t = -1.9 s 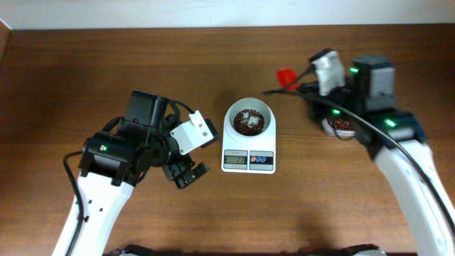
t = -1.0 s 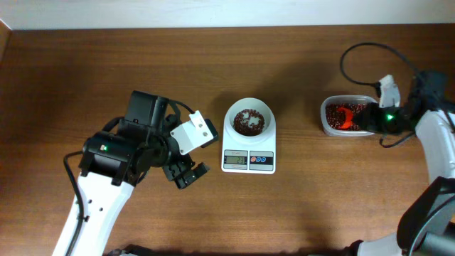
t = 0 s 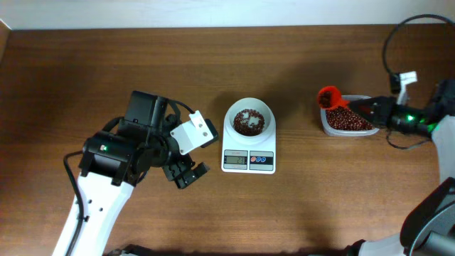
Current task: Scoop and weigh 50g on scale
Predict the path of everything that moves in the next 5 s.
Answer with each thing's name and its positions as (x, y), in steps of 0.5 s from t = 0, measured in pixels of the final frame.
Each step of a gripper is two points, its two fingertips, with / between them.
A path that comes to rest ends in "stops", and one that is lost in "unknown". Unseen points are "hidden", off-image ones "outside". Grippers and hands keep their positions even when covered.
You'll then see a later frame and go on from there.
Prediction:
red measuring scoop: (335, 100) (277, 105) (264, 106) (261, 107) (261, 107) (260, 107) (263, 100) (293, 84) (341, 110) (342, 116) (346, 113)
robot's right gripper: (349, 105)/(349, 105) (282, 104)/(282, 104) (280, 104)/(280, 104) (273, 107)/(273, 107) (272, 106)/(272, 106) (273, 108)/(273, 107) (270, 105)/(270, 105) (329, 84)/(329, 83) (363, 118)/(363, 118) (343, 120)/(343, 120) (361, 120)/(362, 120)

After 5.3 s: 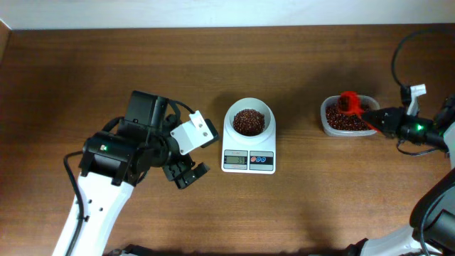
red measuring scoop: (355, 107) (307, 108) (259, 108) (258, 100) (258, 100) (259, 100) (259, 100) (260, 102) (262, 103) (280, 105) (333, 107)
robot's right gripper: (363, 115)/(363, 115) (296, 112)/(296, 112) (274, 113)/(274, 113) (274, 106)/(274, 106) (274, 106)/(274, 106) (275, 105)/(275, 105) (275, 106)/(275, 106) (275, 108)/(275, 107) (275, 108)/(275, 107) (270, 108)/(270, 108) (344, 113)/(344, 113)

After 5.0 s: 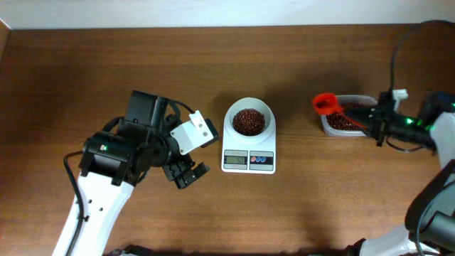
red measuring scoop: (333, 107) (371, 123) hidden hidden (314, 168) (305, 182) (305, 183) (322, 176) (333, 180) (341, 186) (341, 186)
robot's right gripper: (344, 113)/(344, 113) (378, 129)/(379, 129) (363, 119)/(363, 119) (371, 130)/(371, 130) (329, 183)/(329, 183) (314, 196)/(314, 196) (313, 189)/(313, 189) (327, 184)/(327, 184) (332, 182)/(343, 195) (346, 153)/(368, 179) (321, 161)/(339, 185)

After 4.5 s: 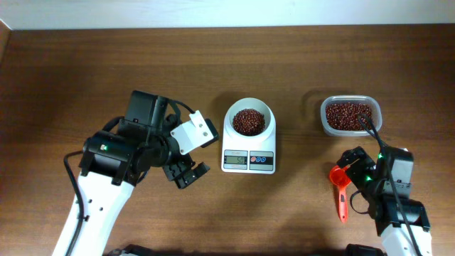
robot's left gripper: (189, 134)/(208, 169) (189, 134)/(208, 169) (189, 134)/(208, 169) (189, 134)/(208, 169) (189, 134)/(208, 169) (189, 134)/(208, 169) (189, 134)/(208, 169) (189, 134)/(208, 169) (189, 134)/(208, 169) (177, 167)/(195, 205) (144, 244)/outside
robot's right gripper: (346, 153)/(368, 179) (321, 161)/(339, 185) (329, 163)/(357, 179) (333, 158)/(362, 163) (339, 148)/(369, 153) (336, 152)/(370, 155) stops

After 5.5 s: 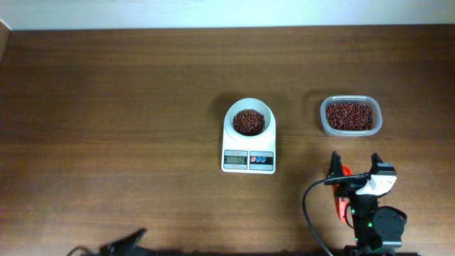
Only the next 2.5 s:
robot's left gripper: (143, 235)/outside (151, 152)/(188, 162) stops

